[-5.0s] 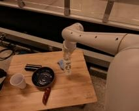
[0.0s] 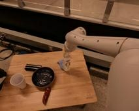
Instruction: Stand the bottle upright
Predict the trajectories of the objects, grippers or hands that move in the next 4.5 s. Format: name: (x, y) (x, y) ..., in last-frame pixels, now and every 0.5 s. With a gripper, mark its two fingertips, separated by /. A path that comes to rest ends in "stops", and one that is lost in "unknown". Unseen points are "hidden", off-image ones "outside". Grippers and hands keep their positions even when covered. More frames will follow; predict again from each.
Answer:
clear plastic bottle with white label: (67, 63) (68, 63) (68, 63) (69, 62) (70, 62) (71, 62) (70, 60) (72, 61) (73, 62) (73, 62)
robot's right gripper: (66, 53)/(67, 52) (66, 52)/(67, 52) (71, 51)/(72, 50) (71, 54)/(73, 53) (70, 53)/(72, 52) (70, 52)/(71, 52) (69, 51)/(70, 51) (71, 52)/(72, 52) (70, 53)/(76, 53) (70, 54)/(75, 53)

